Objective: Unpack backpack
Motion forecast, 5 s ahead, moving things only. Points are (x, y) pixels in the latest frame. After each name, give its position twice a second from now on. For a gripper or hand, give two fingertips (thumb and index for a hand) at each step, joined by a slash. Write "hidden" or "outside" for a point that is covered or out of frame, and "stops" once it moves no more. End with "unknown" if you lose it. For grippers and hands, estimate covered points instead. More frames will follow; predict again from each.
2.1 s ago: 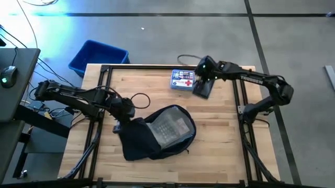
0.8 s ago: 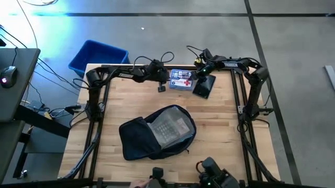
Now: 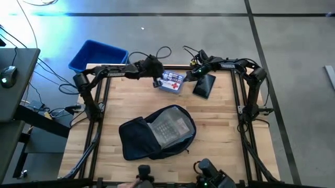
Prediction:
blue first aid kit: (172, 81) (174, 83) (175, 86) (177, 88) (180, 89) (179, 88) (179, 87) (187, 78) (186, 87) (169, 117) (159, 132)
robot's left gripper: (162, 73)/(162, 73) (161, 81)/(161, 81) (159, 75)/(159, 75) (163, 89)/(163, 89) (167, 92)/(167, 92) (167, 91)/(167, 91) (169, 88)/(169, 88) (164, 83)/(164, 83) (146, 76)/(146, 76) (144, 81)/(144, 81) (145, 90)/(145, 90)
robot's right gripper: (183, 82)/(188, 82) (181, 79)/(187, 79) (182, 84)/(187, 83) (182, 87)/(187, 85) (180, 91)/(184, 88) (180, 87)/(185, 85) (176, 89)/(179, 87) (183, 85)/(184, 83) (184, 91)/(185, 90) (166, 122)/(167, 122) (158, 133)/(159, 132)

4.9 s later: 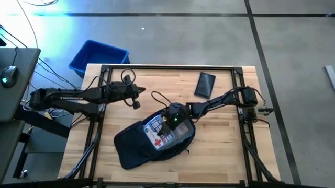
blue first aid kit: (159, 132) (159, 130) (161, 127) (163, 126) (162, 127) (159, 130) (156, 132) stops
dark navy backpack: (154, 139) (154, 138) (153, 137) (153, 137) (152, 137) (150, 139) (148, 140) (147, 141) (148, 141) (150, 140) (151, 139)
robot's left gripper: (145, 89)/(145, 89) (145, 90)/(145, 90) (145, 90)/(145, 90) (146, 92)/(146, 92) (146, 98)/(146, 98) (133, 134)/(133, 134) (137, 136)/(134, 142) (141, 135)/(140, 135) (153, 130)/(153, 130) (149, 127)/(149, 127) (149, 114)/(149, 114)
robot's right gripper: (157, 134)/(159, 134) (160, 131)/(162, 130) (158, 132)/(162, 128) (171, 126)/(177, 119) (167, 129)/(171, 123) (166, 129)/(169, 121) (166, 130)/(169, 122) (166, 134)/(169, 126) (163, 134)/(165, 126) (166, 131)/(168, 122) (191, 100)/(197, 93)

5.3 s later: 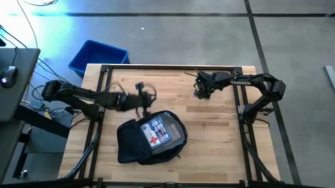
flat black case: (205, 85) (199, 88) (196, 89) (196, 89) (188, 92) (181, 95) (184, 98) (197, 111) (203, 115) (203, 117) (204, 118)
hand on the left: outside outside outside (148, 187)/(157, 186) (145, 185)/(152, 181) (136, 187)/(141, 185) outside outside outside outside outside
robot's left gripper: (156, 96)/(156, 98) (170, 81)/(170, 84) (178, 89)/(178, 90) (171, 89)/(171, 89) (170, 90)/(170, 90) (162, 90)/(162, 90) (178, 101)/(178, 101) (188, 120)/(188, 120) (196, 130)/(196, 130) (197, 124)/(197, 124) (195, 125)/(195, 125)
robot's right gripper: (202, 93)/(208, 89) (188, 97)/(192, 94) (204, 86)/(209, 84) (204, 89)/(208, 88) (196, 89)/(200, 89) (192, 91)/(195, 90) (189, 100)/(192, 97) (203, 118)/(205, 116) (207, 104)/(209, 102) (204, 116)/(207, 111) (201, 118)/(204, 115)

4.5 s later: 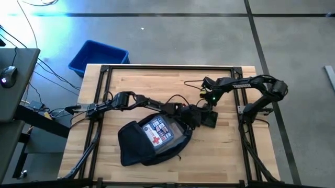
blue first aid kit: (158, 132) (159, 132) (157, 132) (150, 134) (150, 135) (149, 137) (151, 130) (154, 123) (155, 124) (157, 125) (157, 128)
flat black case: (203, 117) (204, 118) (206, 117) (198, 109) (177, 114) (168, 121) (170, 122) (173, 120) (175, 119) (176, 119) (174, 122)
dark navy backpack: (154, 139) (155, 139) (154, 140) (146, 144) (146, 144) (144, 147) (146, 141) (150, 133) (151, 132) stops
robot's left gripper: (197, 124)/(197, 124) (195, 125)/(195, 125) (196, 124)/(196, 124) (183, 122)/(183, 122) (152, 115)/(152, 115) (123, 146)/(123, 146) (132, 135)/(132, 135) (140, 121)/(140, 121) (136, 123)/(136, 123) (136, 123)/(136, 123) (141, 124)/(141, 124)
robot's right gripper: (204, 116)/(207, 111) (201, 118)/(204, 115) (203, 123)/(203, 121) (196, 108)/(196, 108) (170, 116)/(170, 116) (166, 128)/(166, 128) (169, 125)/(169, 125) (167, 123)/(168, 121) (170, 120)/(174, 115) (181, 113)/(184, 108) (177, 117)/(178, 117)

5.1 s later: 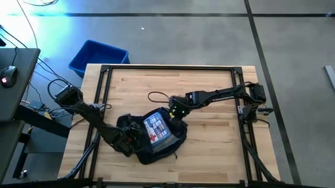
blue first aid kit: (157, 129) (154, 132) (155, 133) (158, 132) (158, 131) (157, 129) (157, 124) (159, 122) (162, 125) (164, 124) (164, 123)
flat black case: (173, 122) (174, 125) (174, 126) (172, 116) (163, 121) (158, 135) (159, 135) (160, 135) (162, 136) (164, 137) (165, 136)
dark navy backpack: (152, 135) (152, 137) (151, 137) (152, 137) (152, 137) (152, 135) (152, 131) (153, 129) (155, 130) (156, 130) (158, 129)
robot's left gripper: (142, 124)/(142, 124) (142, 124)/(142, 124) (142, 124)/(142, 124) (143, 123)/(143, 123) (144, 124)/(144, 124) (142, 131)/(142, 131) (131, 158)/(131, 159) (141, 142)/(140, 150) (137, 141)/(138, 147) (136, 134)/(136, 138) (141, 129)/(141, 129)
robot's right gripper: (175, 118)/(175, 118) (175, 121)/(175, 120) (172, 129)/(174, 125) (175, 111)/(175, 111) (163, 123)/(163, 122) (158, 134)/(158, 134) (163, 133)/(165, 130) (164, 134)/(166, 131) (165, 140)/(167, 136) (167, 143)/(168, 139) (169, 137)/(172, 132)

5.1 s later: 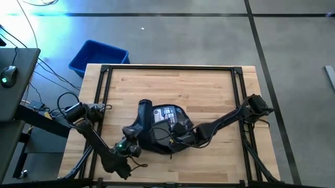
blue first aid kit: (164, 122) (160, 123) (162, 125) (161, 127) (160, 129) (160, 129) (160, 129) (160, 129) (160, 129) (160, 129) hidden
flat black case: (165, 136) (160, 143) (163, 147) (165, 149) (166, 150) (166, 150) (166, 150) (166, 150) hidden hidden hidden
dark navy backpack: (159, 128) (159, 131) (160, 134) (159, 137) (157, 142) (158, 141) (161, 140) (163, 139) stops
robot's left gripper: (142, 129)/(142, 129) (154, 130)/(154, 130) (165, 149)/(163, 151) (155, 161)/(154, 167) (130, 164)/(129, 170) (127, 158)/(128, 164) (139, 143)/(139, 143) (161, 116)/(161, 116) (178, 132)/(178, 133) (180, 127)/(179, 132) (175, 128)/(174, 134)
robot's right gripper: (170, 135)/(173, 131) (160, 138)/(162, 134) (166, 137)/(169, 133) (176, 138)/(179, 134) (176, 138)/(179, 134) (176, 140)/(179, 135) (176, 140)/(179, 135) (176, 139)/(179, 134) (191, 135)/(194, 131) (185, 141)/(188, 136) (181, 139)/(184, 134)

